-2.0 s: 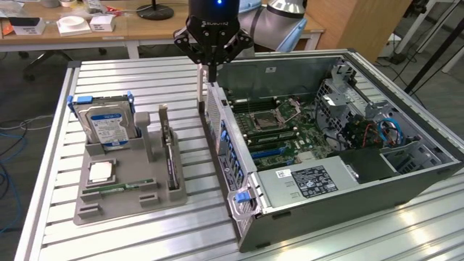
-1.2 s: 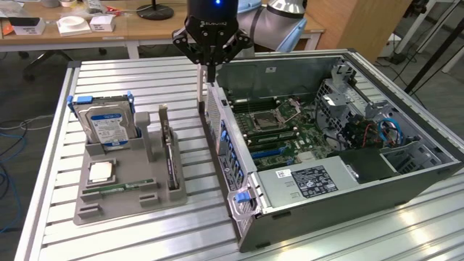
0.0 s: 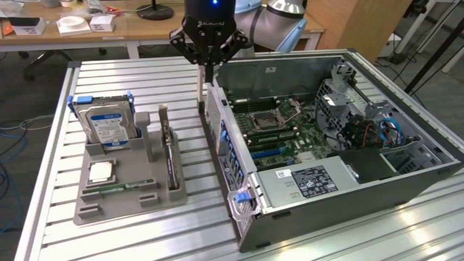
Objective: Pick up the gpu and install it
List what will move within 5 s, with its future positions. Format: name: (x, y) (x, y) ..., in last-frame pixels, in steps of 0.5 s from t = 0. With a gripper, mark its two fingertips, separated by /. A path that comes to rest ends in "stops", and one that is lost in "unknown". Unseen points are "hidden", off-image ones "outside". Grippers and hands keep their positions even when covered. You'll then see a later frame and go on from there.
gripper: (208, 80)/(208, 80) (207, 80)/(207, 80) (206, 81)/(206, 81) (205, 81)/(205, 81) (204, 81)/(204, 81) (203, 81)/(202, 81) (202, 81)/(201, 81) (200, 81)/(200, 81) (199, 81)/(198, 81) (195, 82)/(195, 82) (190, 82)/(190, 82)

